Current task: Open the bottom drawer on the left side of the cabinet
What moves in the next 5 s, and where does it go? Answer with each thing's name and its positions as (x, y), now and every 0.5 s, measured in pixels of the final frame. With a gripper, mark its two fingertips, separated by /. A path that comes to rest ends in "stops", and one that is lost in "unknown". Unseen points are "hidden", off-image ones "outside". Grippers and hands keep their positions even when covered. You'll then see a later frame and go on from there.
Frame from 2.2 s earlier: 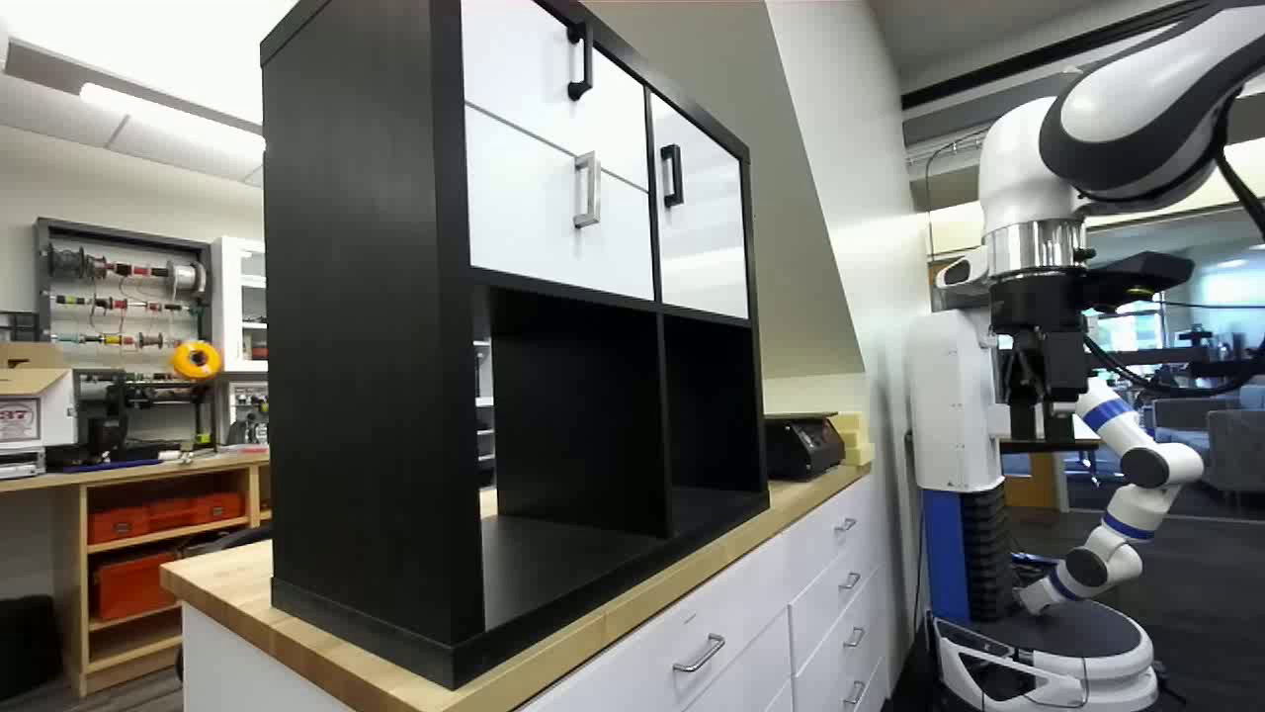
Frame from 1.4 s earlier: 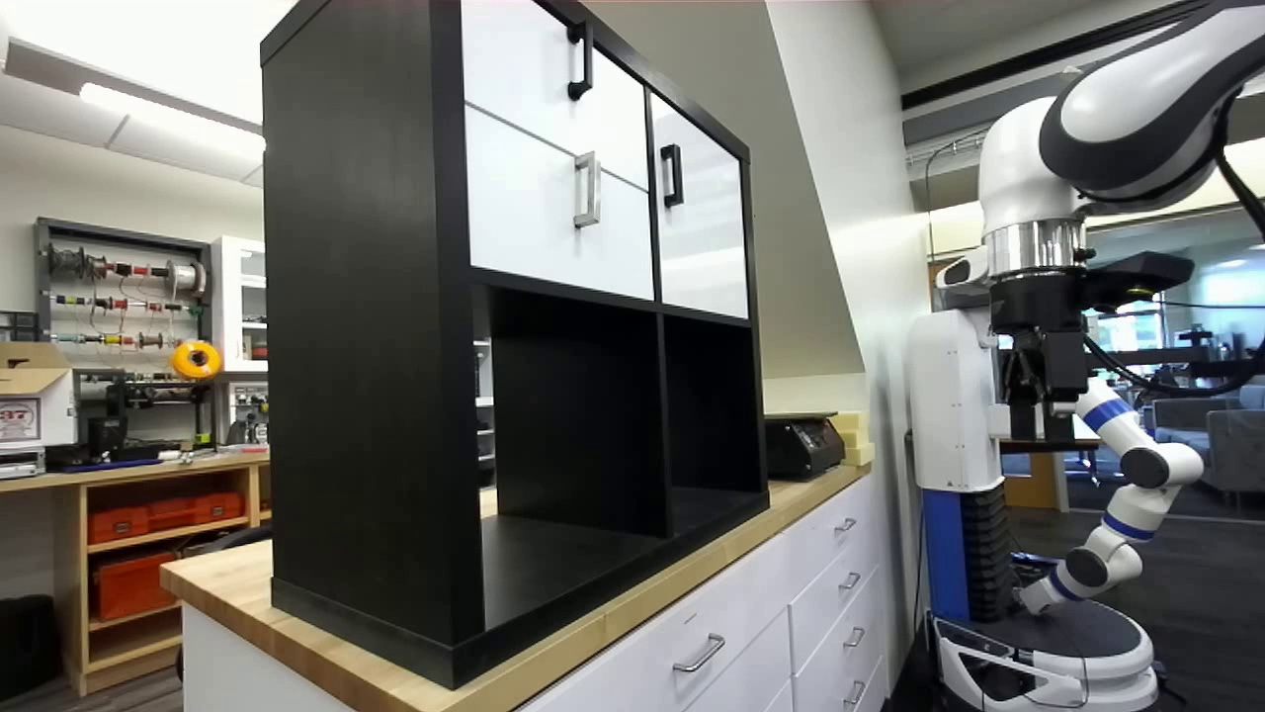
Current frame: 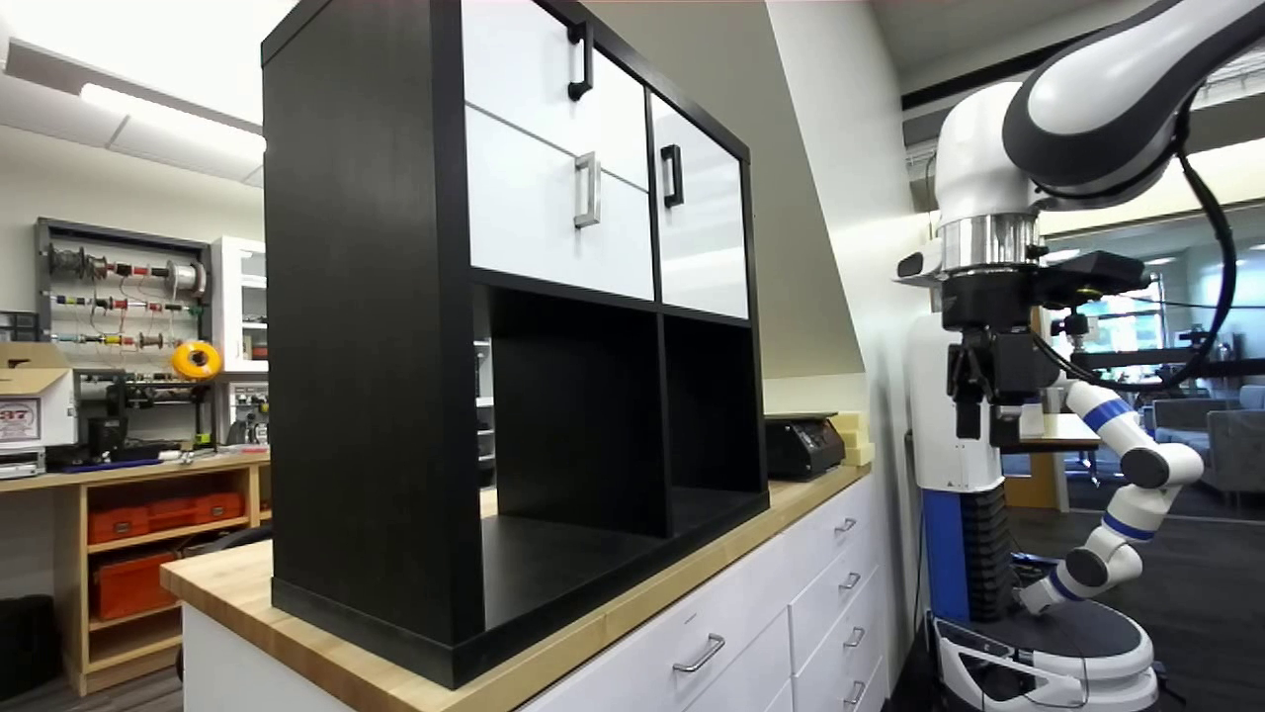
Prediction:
gripper: (971, 437)/(1004, 446) (898, 425)/(914, 439) (829, 403)/(818, 415) (770, 372)/(741, 376) (733, 322)/(700, 321) (714, 288)/(680, 284) (714, 288)/(680, 285) (698, 268)/(661, 264) (683, 206)/(642, 202) (672, 169)/(627, 161) (645, 163)/(598, 154)

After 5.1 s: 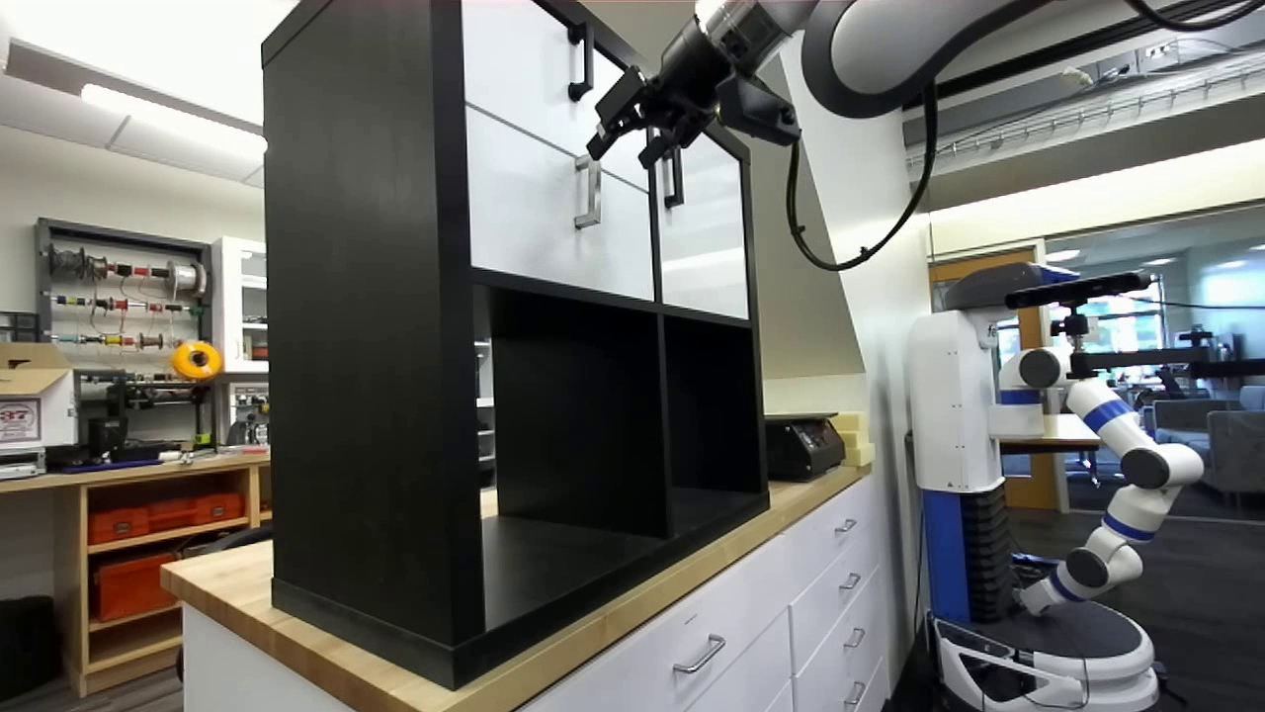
white drawer with silver handle: (559, 206) (559, 206) (559, 206) (559, 206) (559, 206) (564, 204) (574, 200) (593, 193) (618, 185) (639, 178) (656, 172)
gripper: (640, 161)/(593, 153) (624, 174)/(576, 167) (597, 183)/(568, 178) (586, 178)/(577, 176) (583, 177)/(575, 175) (588, 174)/(580, 172) (607, 165)/(599, 163) (640, 151)/(633, 150) (685, 144)/(677, 142) (724, 133)/(716, 130) (760, 122)/(752, 119)

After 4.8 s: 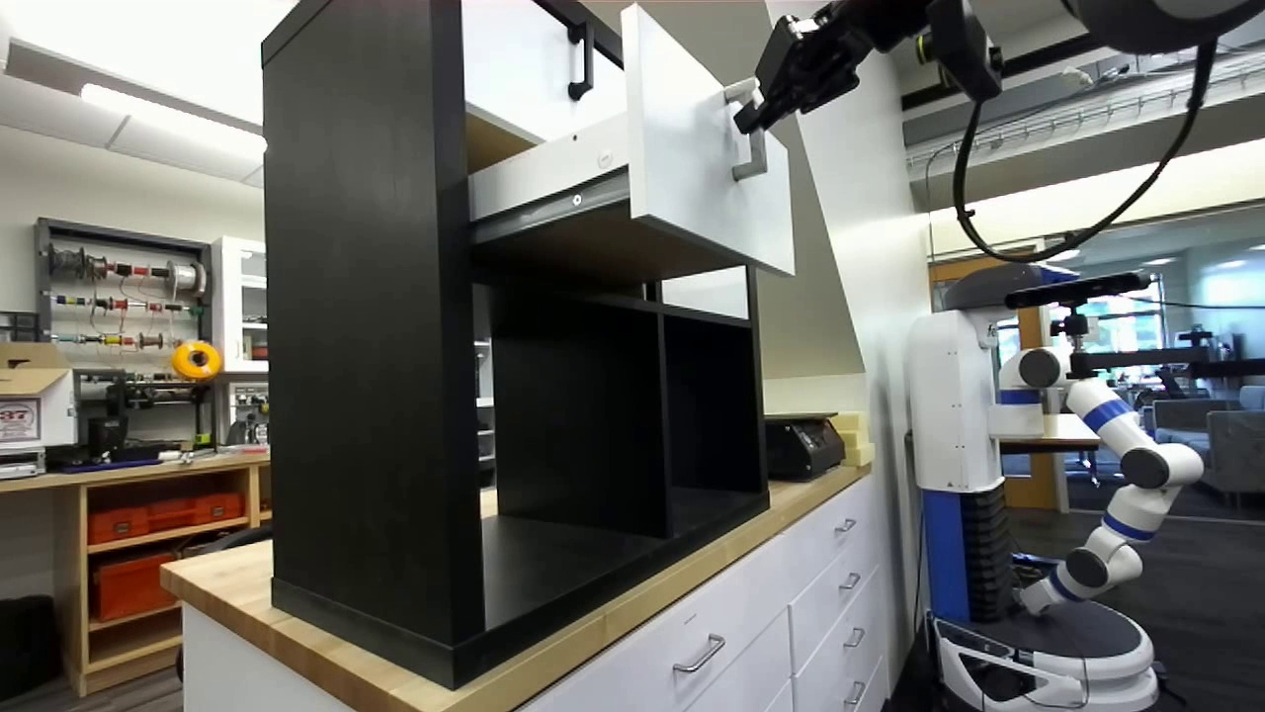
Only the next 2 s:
gripper: (747, 127)/(739, 124) (762, 123)/(753, 119) (785, 119)/(757, 105) (811, 105)/(761, 79) (813, 105)/(760, 74)

